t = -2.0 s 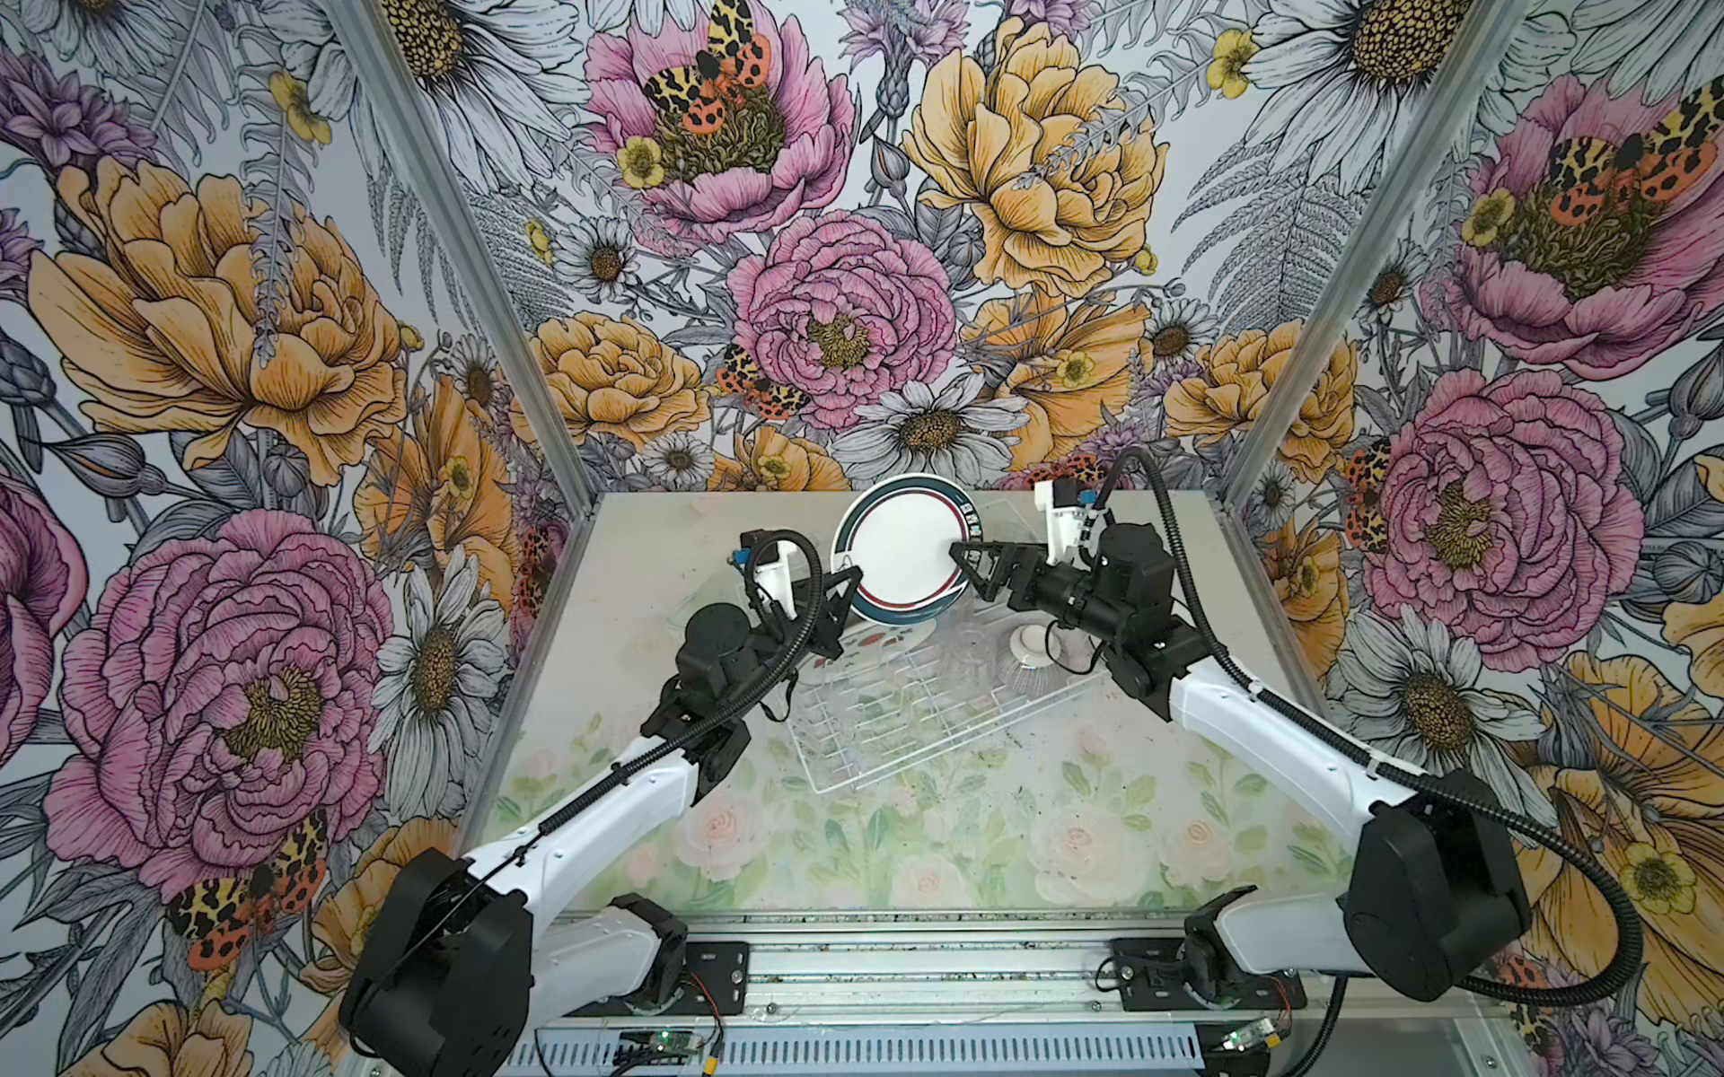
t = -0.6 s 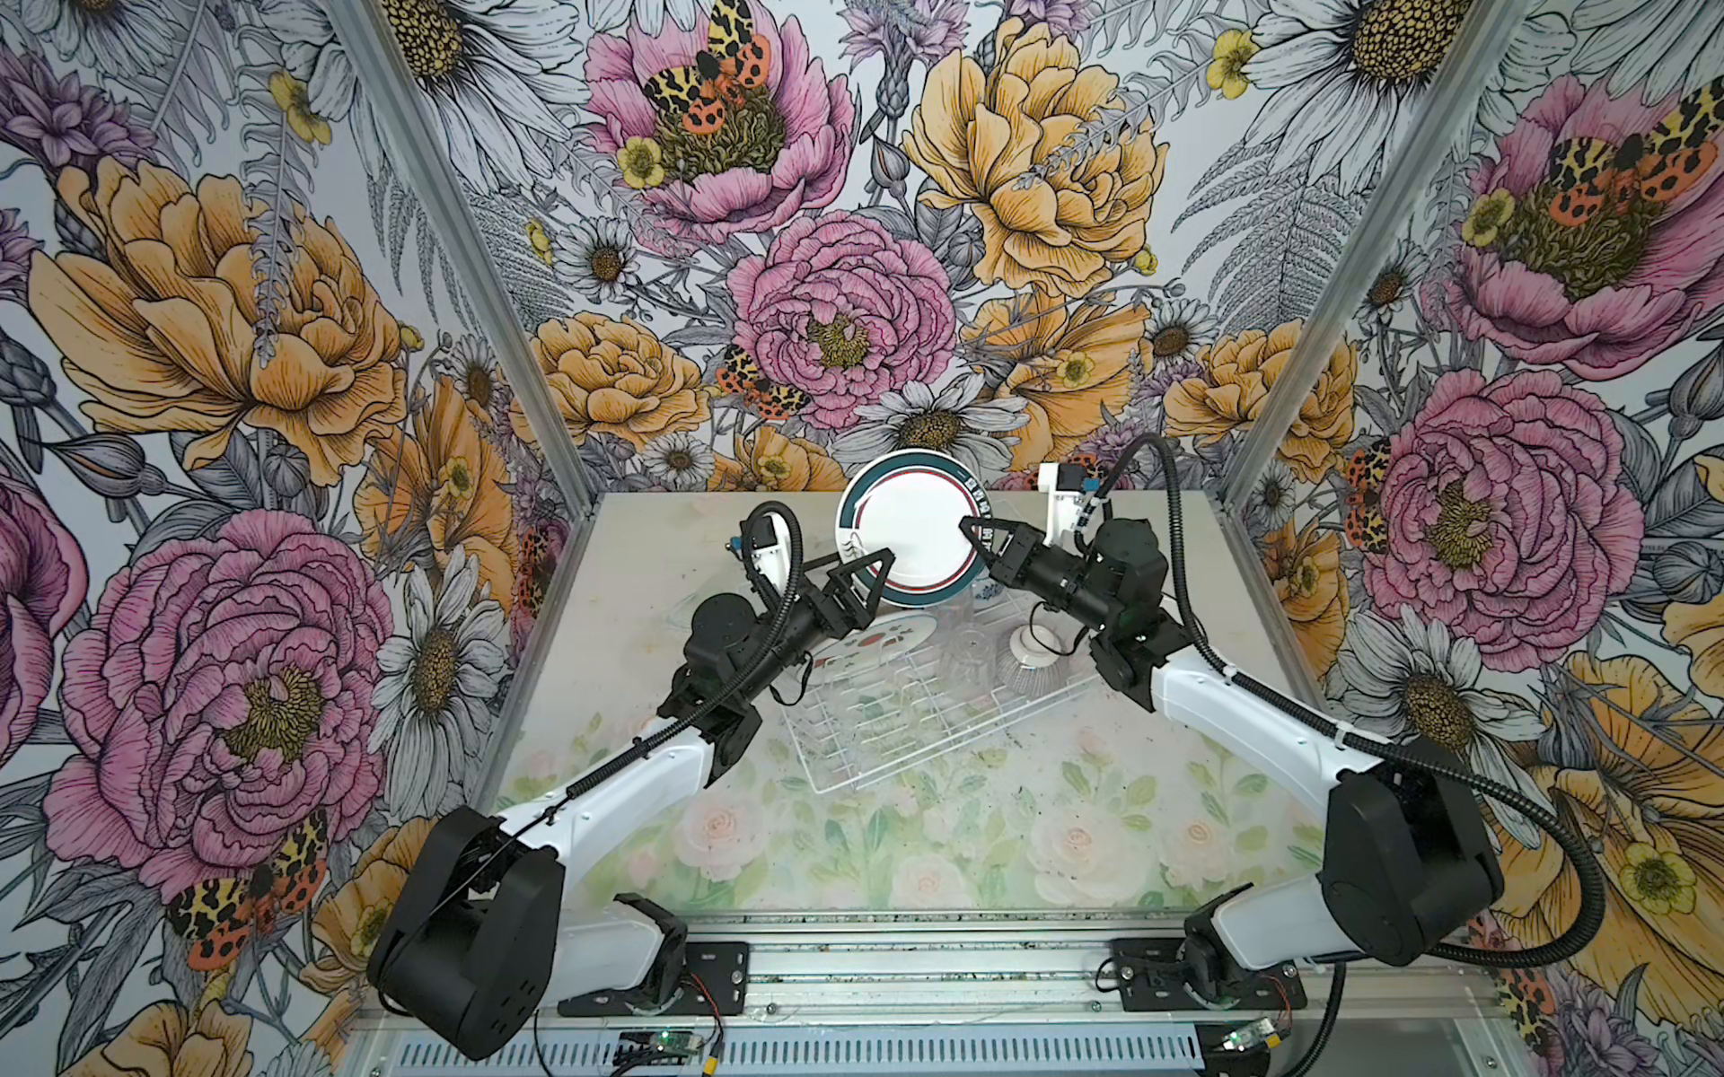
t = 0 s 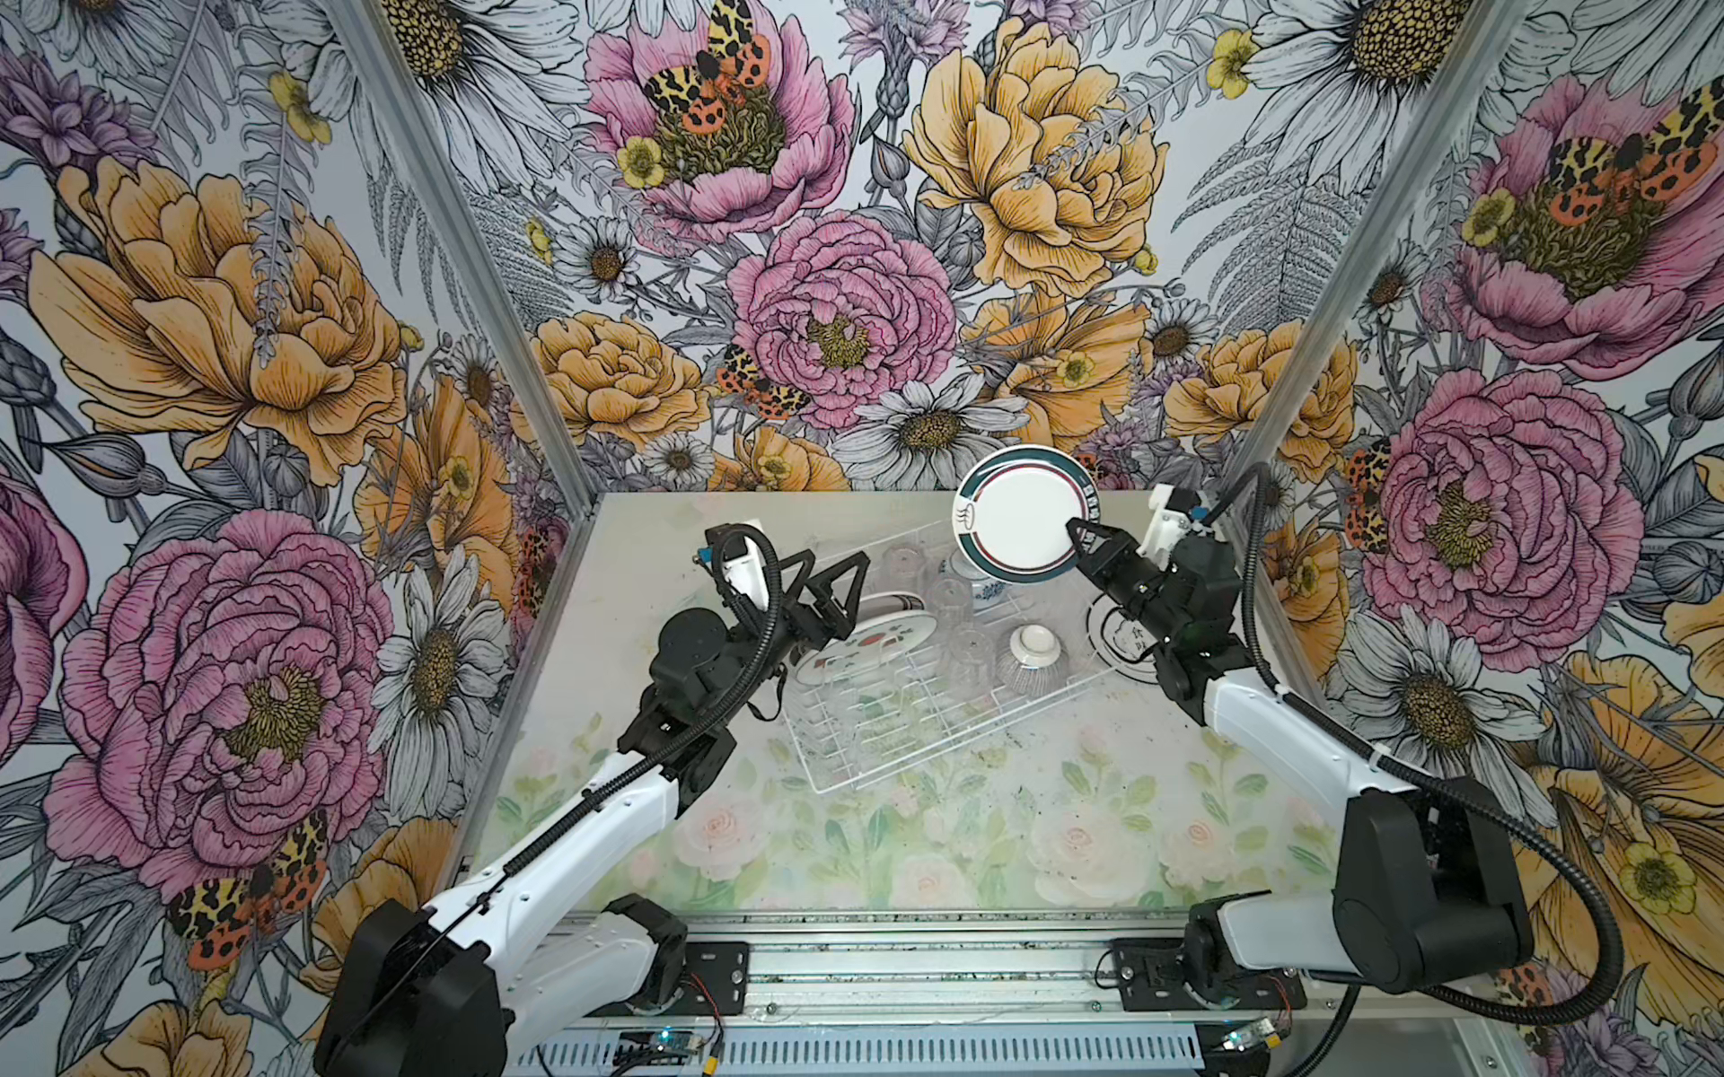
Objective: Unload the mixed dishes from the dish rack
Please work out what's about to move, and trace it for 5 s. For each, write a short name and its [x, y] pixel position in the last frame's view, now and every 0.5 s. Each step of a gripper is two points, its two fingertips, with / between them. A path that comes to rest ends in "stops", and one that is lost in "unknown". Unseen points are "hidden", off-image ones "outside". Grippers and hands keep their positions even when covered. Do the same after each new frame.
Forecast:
white plate with green and red rim: [1026, 514] [1150, 525] [1201, 582] [1175, 619] [1157, 624] [1142, 629] stops
left gripper: [865, 555]/[851, 627] [873, 582]/[857, 652] [875, 582]/[857, 652] [875, 584]/[859, 652] [877, 589]/[861, 653] [878, 592]/[862, 654] [876, 588]/[860, 652] [873, 587]/[859, 652] [870, 587]/[857, 651] [859, 584]/[849, 649] [857, 590]/[846, 652]
right gripper: [1069, 522]/[1075, 538] [1188, 547]/[1182, 568] [1226, 611]/[1220, 625] [1204, 638]/[1201, 652] [1188, 629]/[1187, 644] [1173, 618]/[1173, 638] [1162, 605]/[1174, 640] [1152, 615]/[1177, 662] [1153, 616]/[1174, 662] [1129, 587]/[1115, 619] [1094, 582]/[1083, 617]

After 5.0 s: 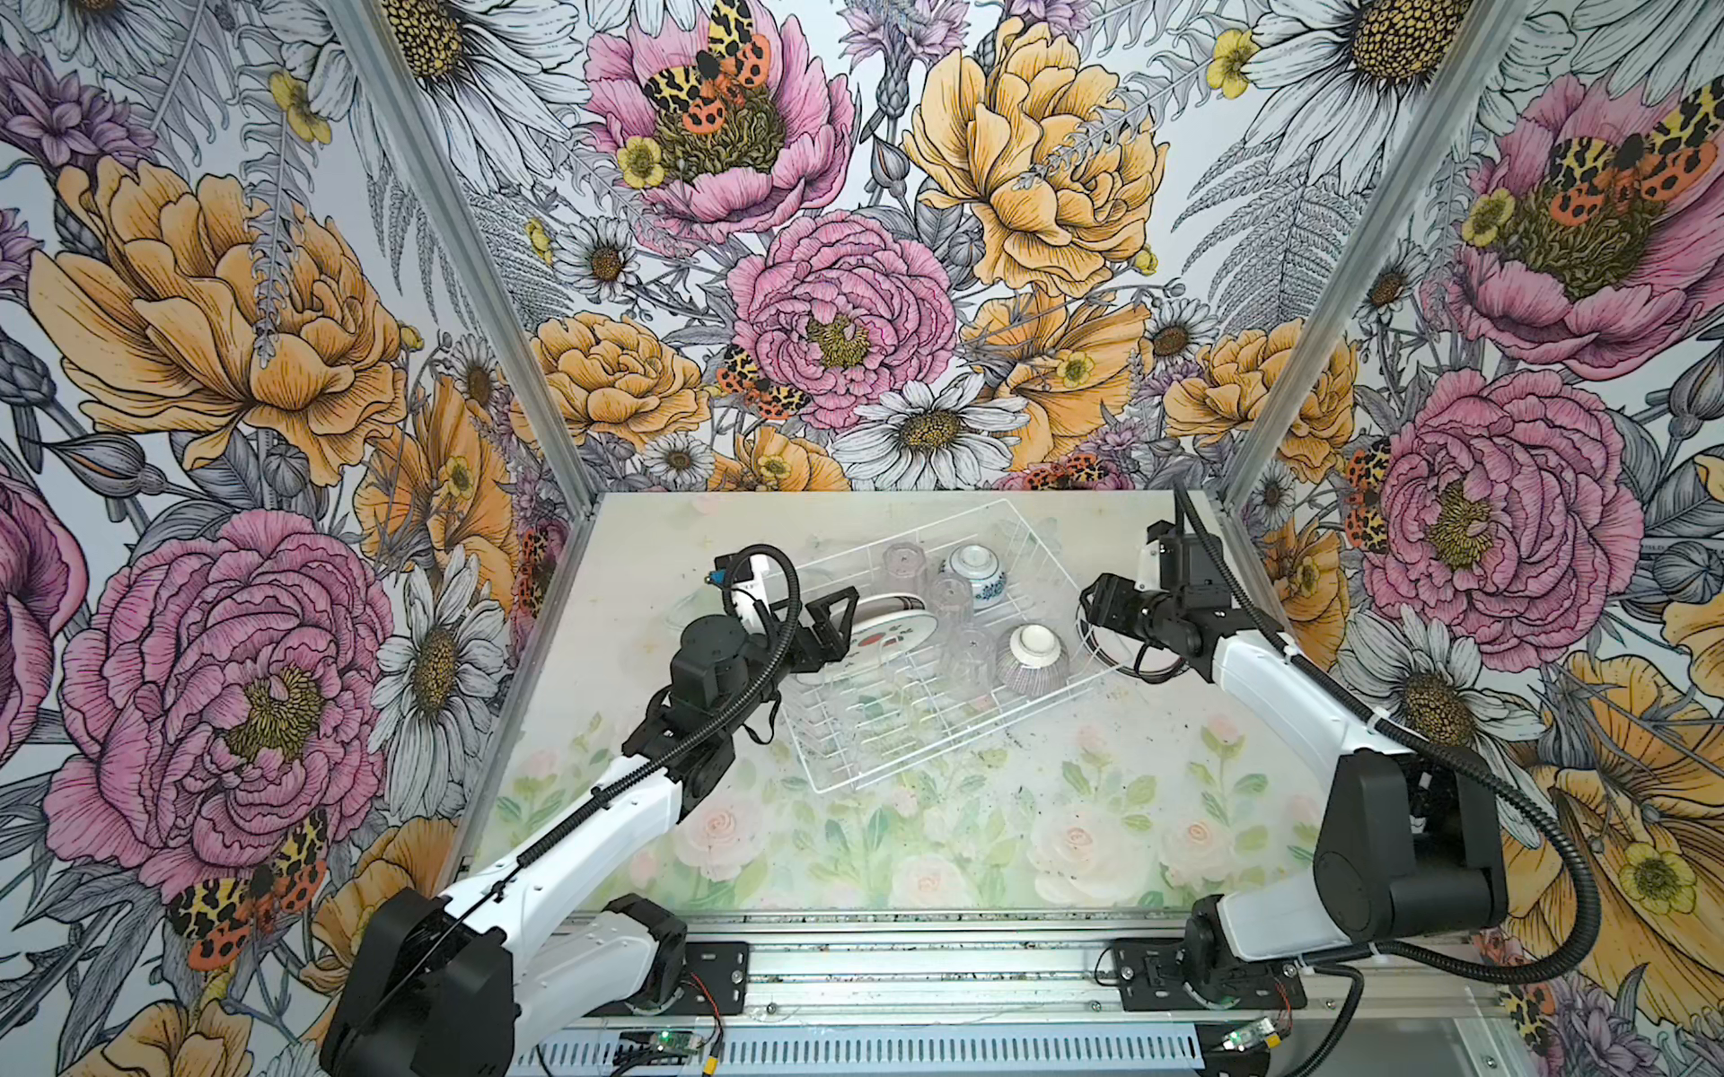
watermelon pattern plate: [867, 646] [867, 646] [865, 640] [854, 638] [852, 638] [840, 632] [836, 611] [847, 600] [863, 593] stops
white plate with green and red rim: [862, 627] [862, 627] [863, 632] [854, 630] [852, 630] [840, 621] [836, 600] [847, 591] [863, 585] stops
white wire dish rack: [932, 644] [932, 644] [929, 644] [918, 644] [914, 644] [905, 639] [900, 623] [911, 615] [925, 609] stops
pink ribbed bowl: [1032, 657] [1032, 657] [1029, 658] [1017, 663] [1014, 667] [1004, 670] [998, 664] [1007, 660] [1019, 657] stops
clear drinking glass: [964, 660] [964, 660] [962, 660] [950, 660] [946, 664] [935, 663] [928, 652] [937, 646] [949, 641] stops
left gripper: [857, 590]/[846, 652] [854, 592]/[843, 654] [853, 593]/[843, 655] [851, 595]/[840, 660] [847, 595]/[838, 660] [835, 599]/[827, 662] [822, 600]/[816, 662] [814, 590]/[807, 646] [809, 578]/[798, 625] [827, 583]/[804, 627] [837, 577]/[808, 618]
right gripper: [1094, 582]/[1083, 617] [1083, 592]/[1077, 627] [1083, 591]/[1078, 629] [1072, 589]/[1066, 627] [1072, 598]/[1064, 636] [1057, 605]/[1053, 645] [1051, 608]/[1046, 646] [1058, 604]/[1056, 642] [1068, 598]/[1070, 636] [1058, 593]/[1072, 635] [1051, 592]/[1068, 635]

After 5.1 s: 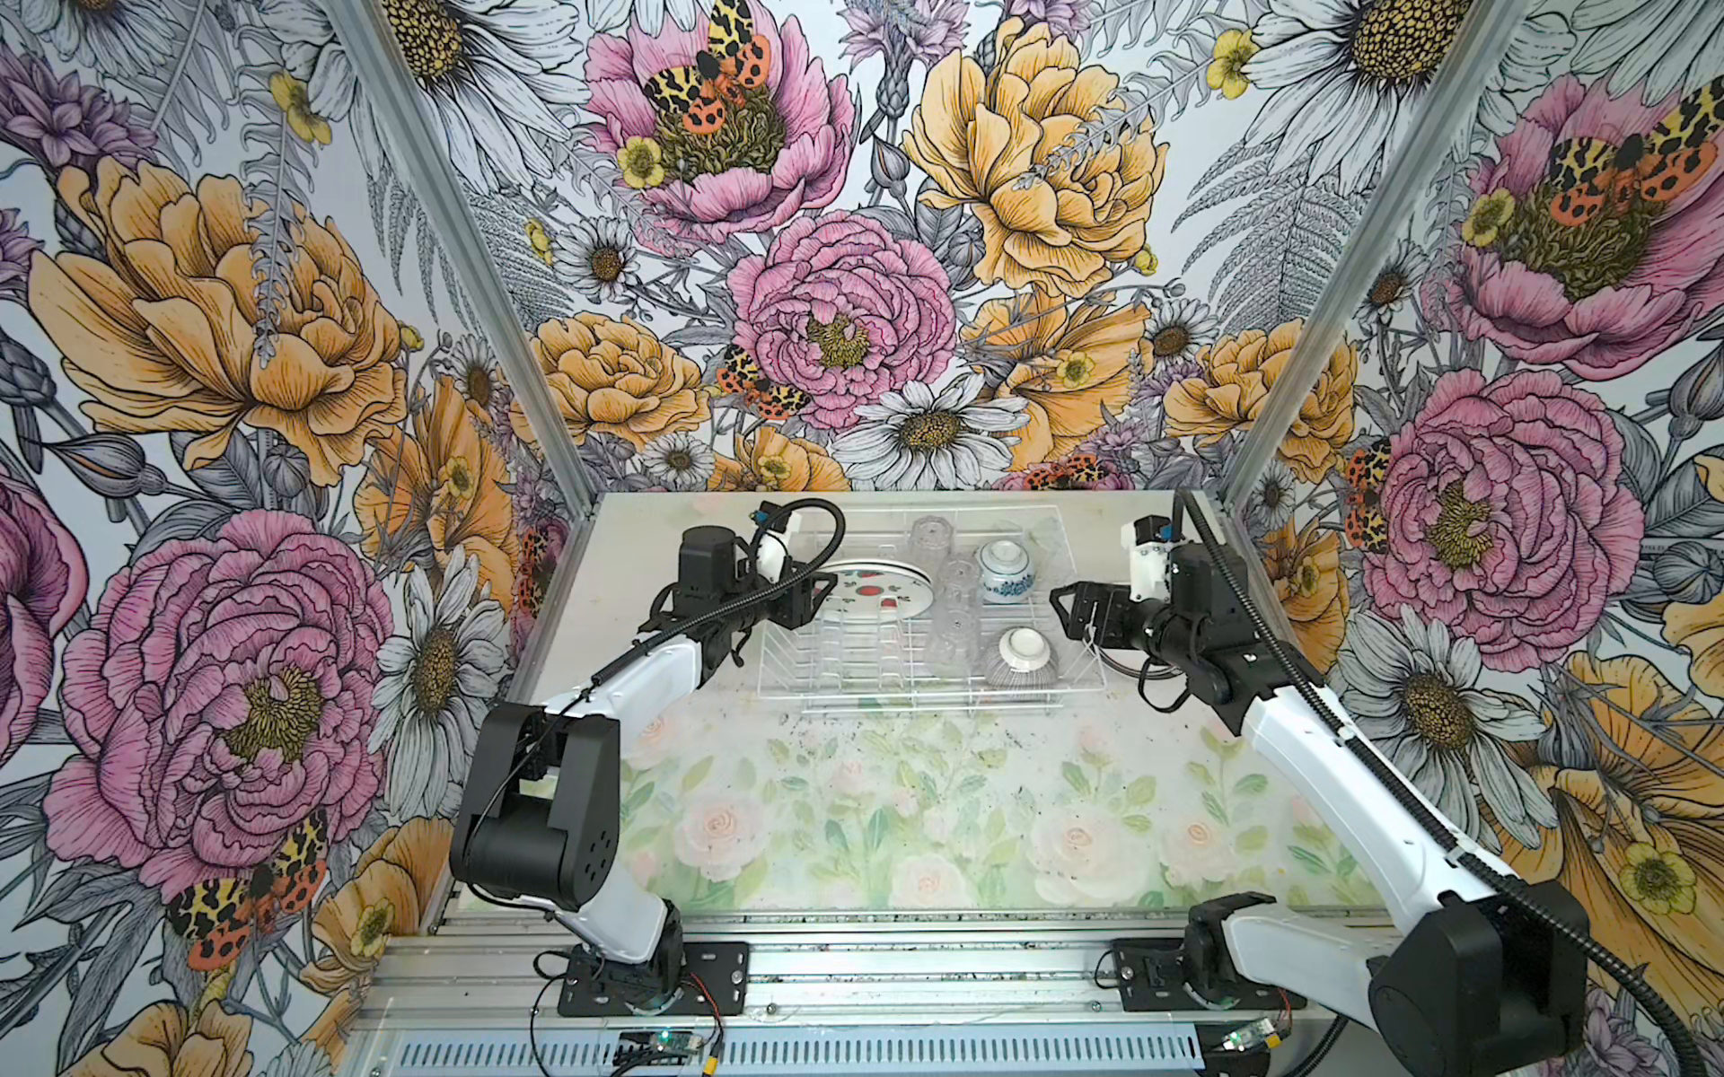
left gripper: [838, 576]/[808, 617] [846, 570]/[817, 605] [844, 568]/[818, 597] [834, 565]/[809, 595] [824, 565]/[800, 595] [824, 565]/[800, 595] [824, 560]/[800, 591] [822, 540]/[798, 580] [853, 548]/[823, 586] [879, 573]/[854, 613] [860, 572]/[842, 618]
right gripper: [1051, 592]/[1067, 635] [1037, 591]/[1057, 633] [1020, 582]/[1041, 619] [1009, 581]/[1028, 616] [1002, 579]/[1024, 614] [999, 576]/[1024, 611] [999, 576]/[1023, 611] [999, 576]/[1021, 611] [976, 572]/[1003, 609] [929, 557]/[963, 596] [916, 560]/[953, 596]

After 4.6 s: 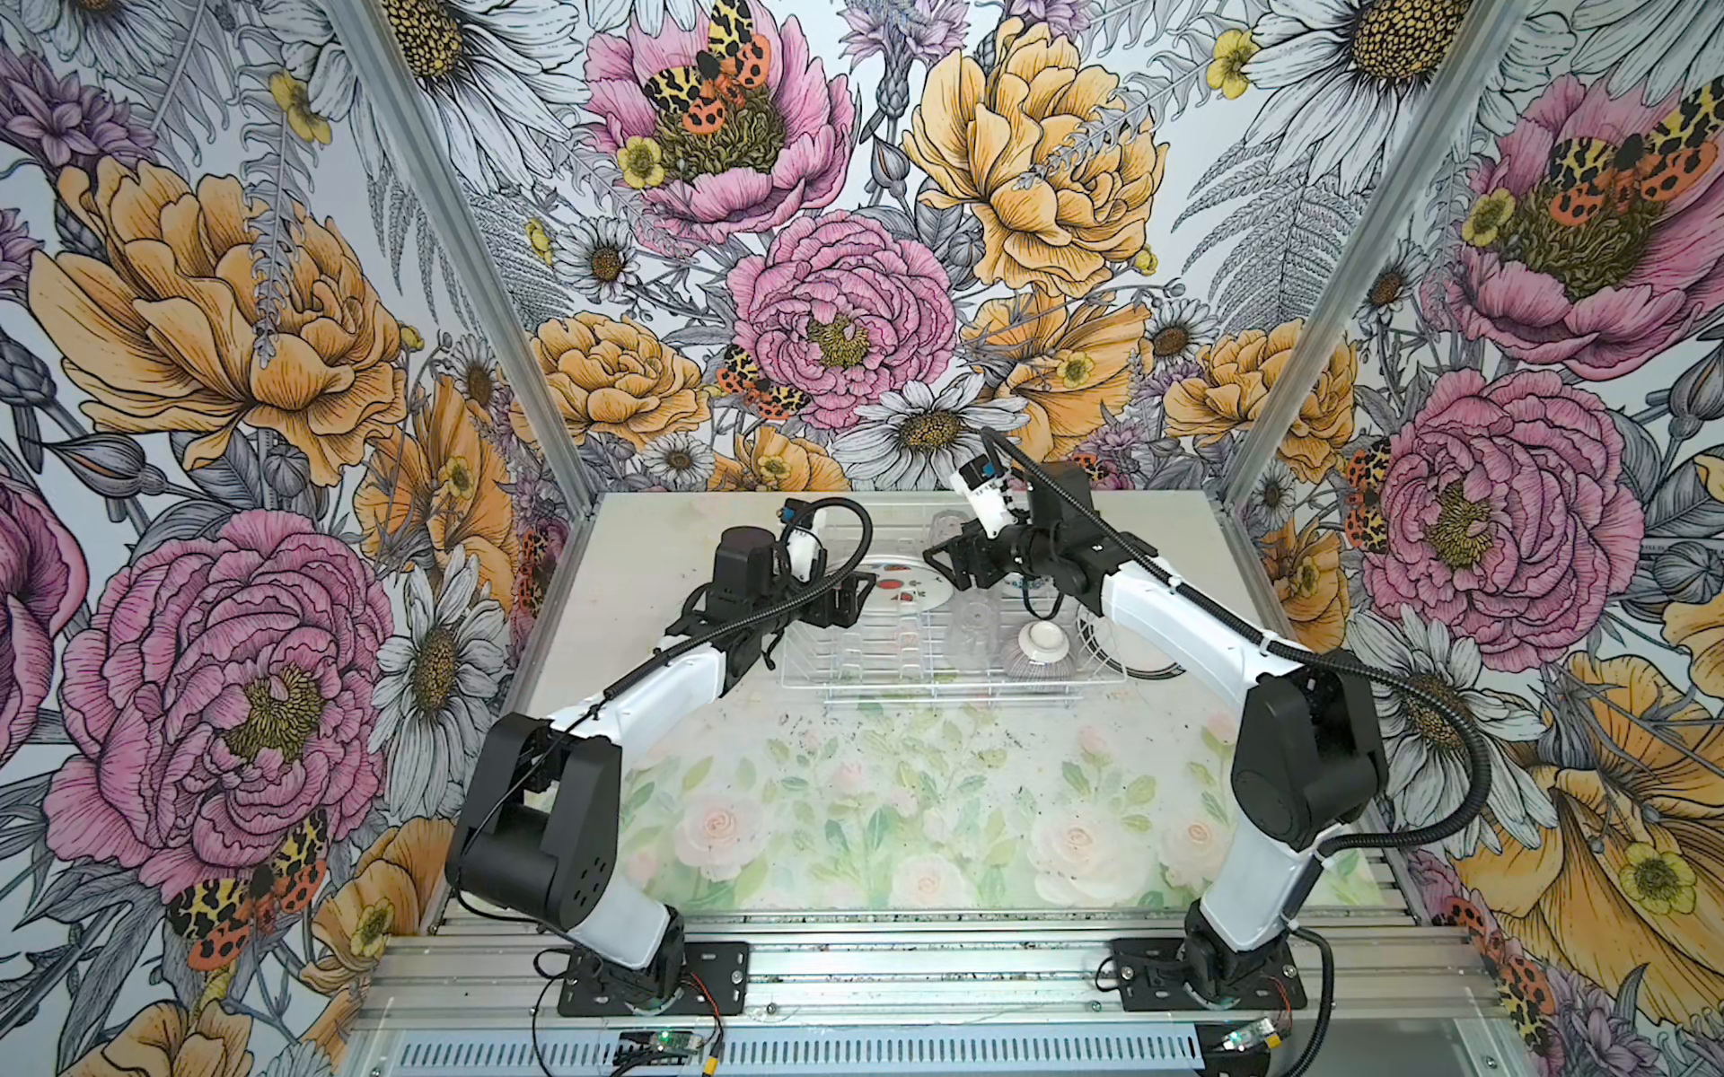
watermelon pattern plate: [884, 584] [882, 584] [881, 584] [879, 583] [874, 581] [867, 583] [868, 591] [872, 588] [876, 575] [885, 563] [903, 551]
white wire dish rack: [948, 598] [948, 598] [948, 598] [948, 598] [940, 602] [927, 615] [928, 627] stops
pink ribbed bowl: [1043, 649] [1043, 649] [1043, 649] [1043, 649] [1031, 658] [1013, 678] [1014, 691] stops
clear drinking glass: [978, 579] hidden hidden hidden hidden hidden hidden [964, 614] stops
clear drinking glass: [973, 633] [973, 633] [973, 633] [973, 633] [962, 638] [945, 652] stops
left gripper: [875, 576]/[854, 619] [855, 570]/[838, 618] [834, 564]/[822, 617] [827, 563]/[817, 615] [822, 562]/[815, 614] [820, 563]/[815, 616] [822, 570]/[816, 620] stops
right gripper: [924, 552]/[959, 590] [913, 563]/[950, 598] [902, 574]/[942, 607] [903, 567]/[940, 602] [906, 563]/[938, 598] [909, 576]/[934, 603] [912, 589]/[933, 613] [916, 589]/[937, 613] [923, 581]/[942, 603] [935, 563]/[952, 587] [954, 528]/[970, 559]

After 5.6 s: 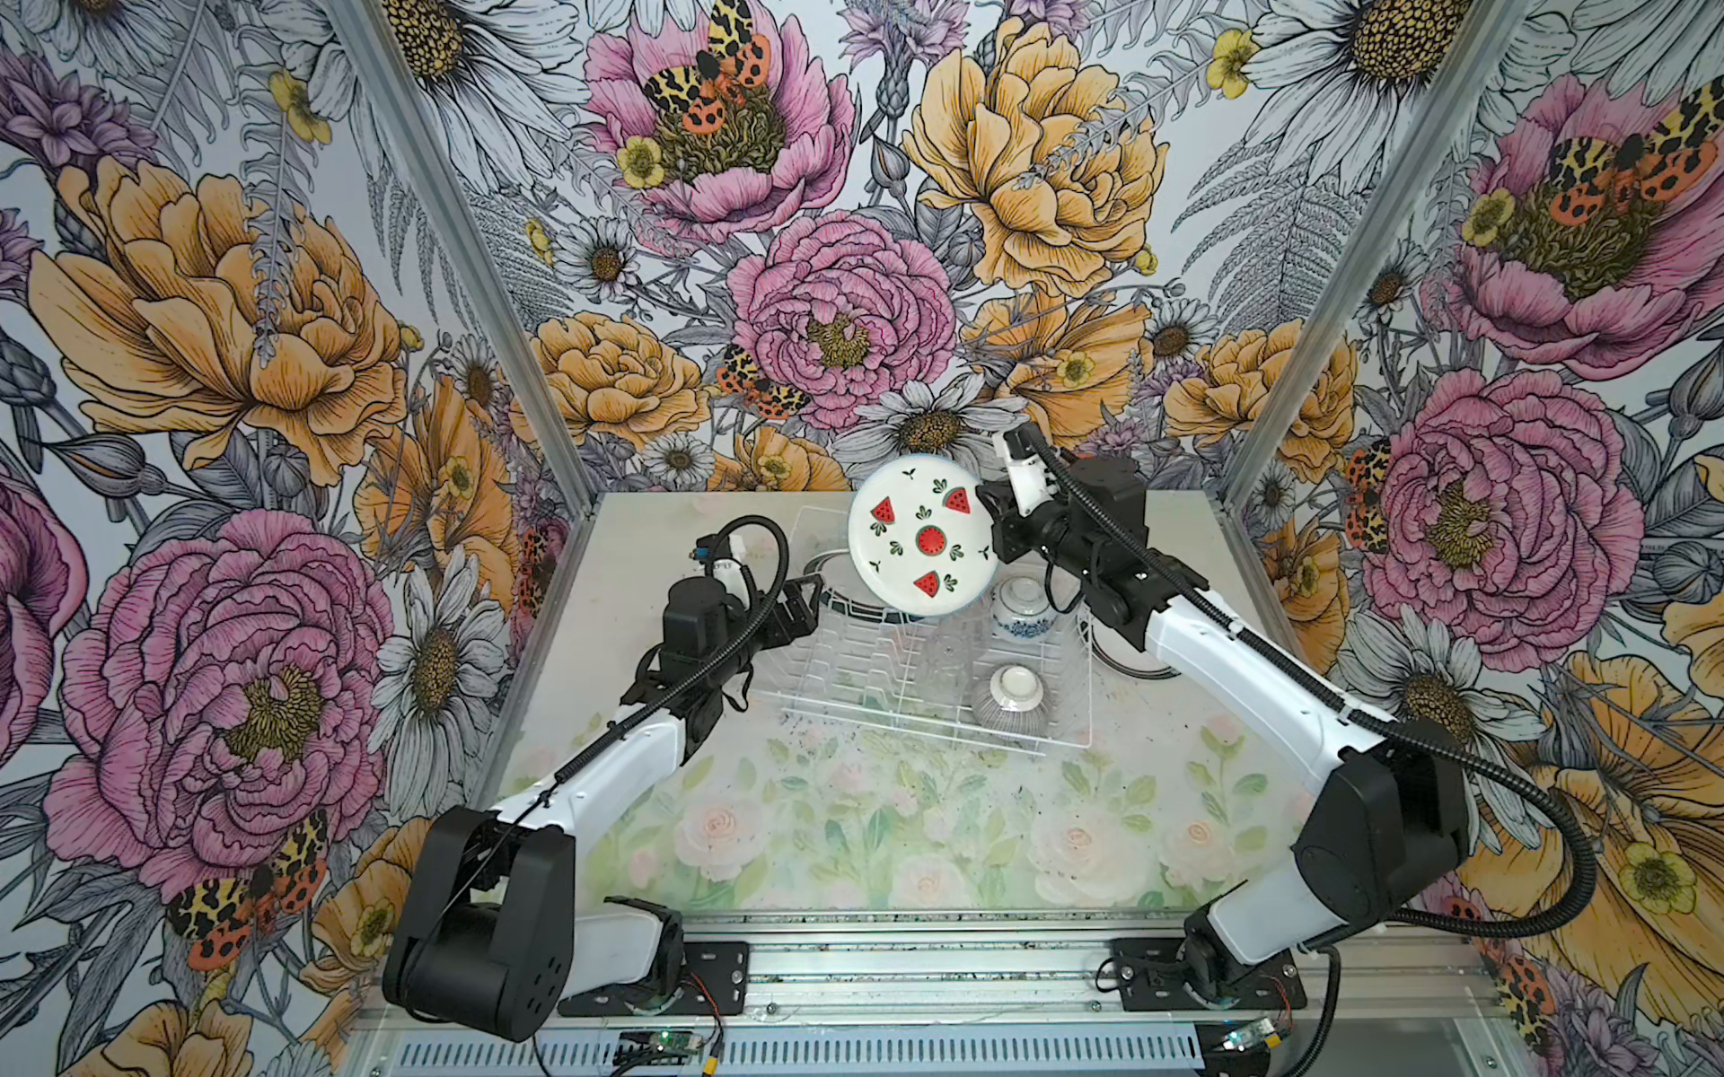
watermelon pattern plate: [924, 536] [959, 520] [1026, 511] [1090, 518] [1145, 537] [1173, 567] [1186, 597] [1165, 607] [1144, 617] stops
right gripper: [978, 487]/[991, 525] [1024, 485]/[1034, 517] [1096, 496]/[1100, 530] [1163, 521]/[1159, 554] [1216, 553]/[1204, 583] [1234, 592]/[1223, 615] [1237, 628]/[1229, 644] [1215, 634]/[1208, 649] [1192, 640]/[1187, 653] [1161, 598]/[1154, 623] [1094, 547]/[1096, 591]

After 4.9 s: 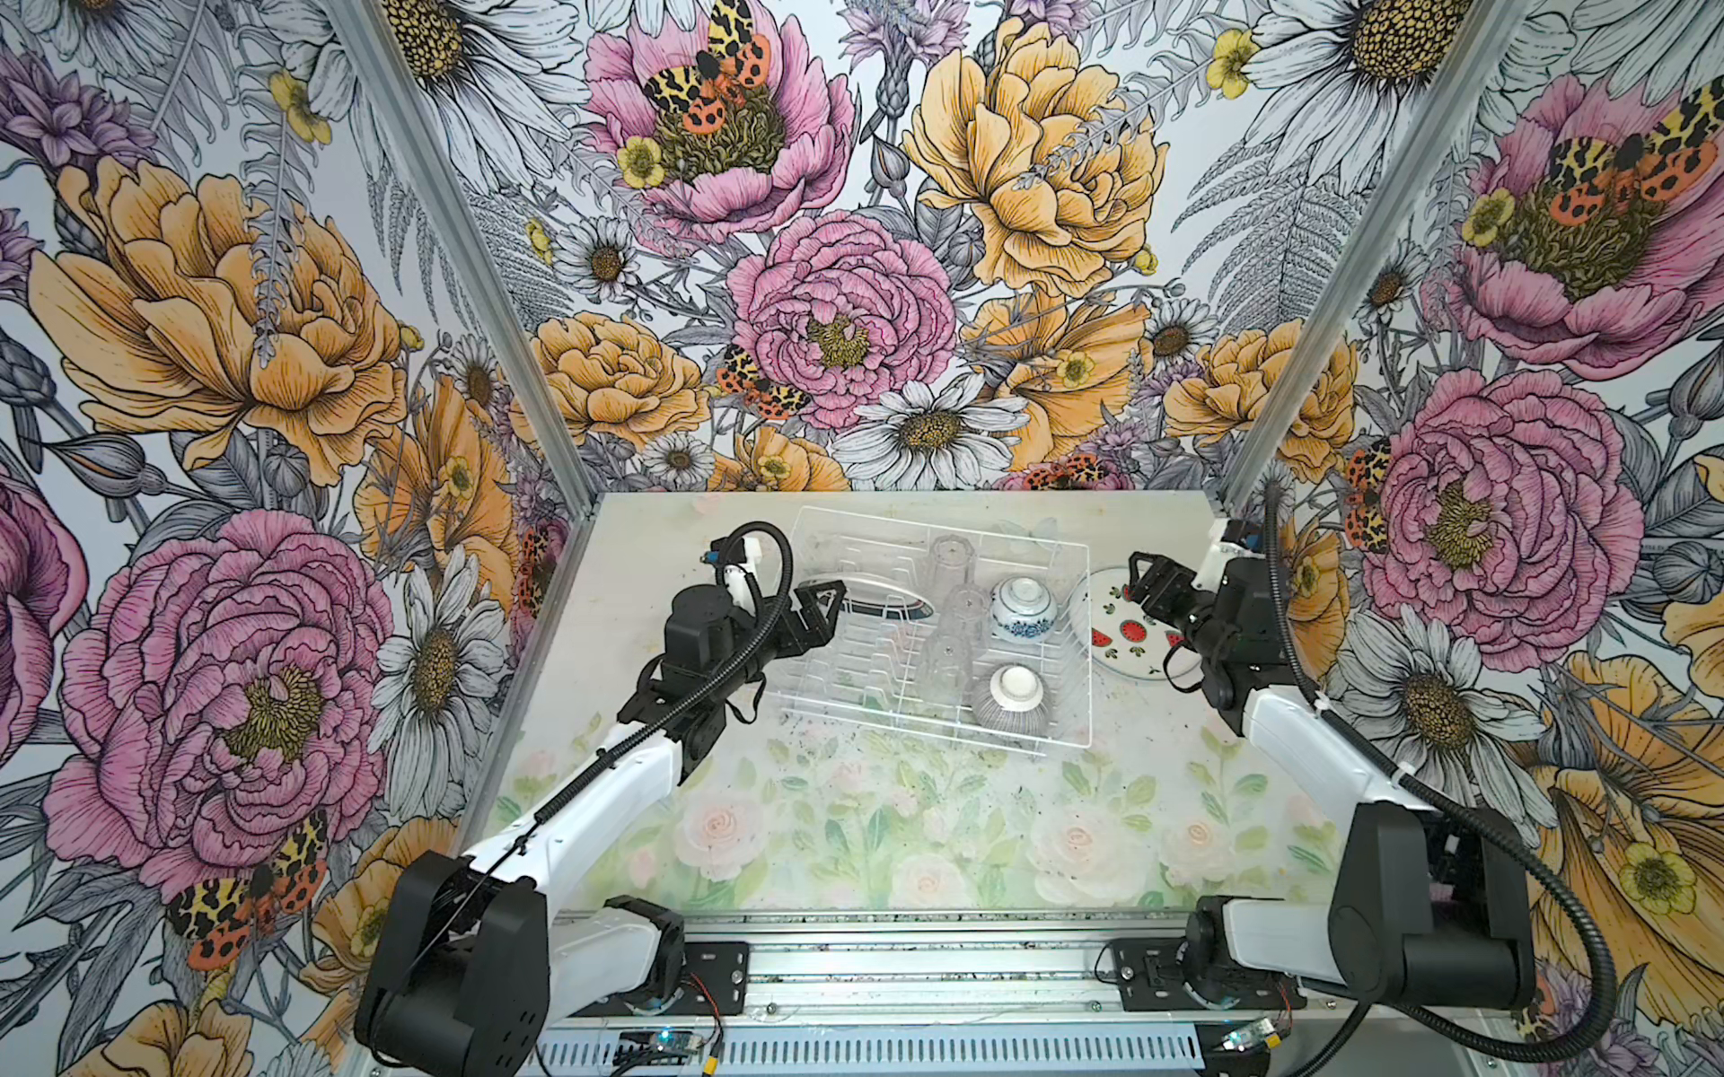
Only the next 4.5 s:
white plate with green and red rim: [865, 598] [865, 598] [865, 598] [865, 597] [865, 593] [867, 583] [865, 571] [891, 508] [1068, 484] [1175, 540]
left gripper: [843, 584]/[830, 635] [834, 598]/[821, 653] [819, 617]/[805, 679] [812, 622]/[802, 686] stops
right gripper: [1134, 555]/[1126, 592] [991, 559]/[1009, 605] [886, 592]/[913, 630] [878, 586]/[902, 625] [881, 583]/[904, 622] [894, 579]/[910, 611] [892, 577]/[910, 607] [926, 539]/[939, 563] [1092, 528]/[1084, 554] [1172, 586]/[1159, 606]

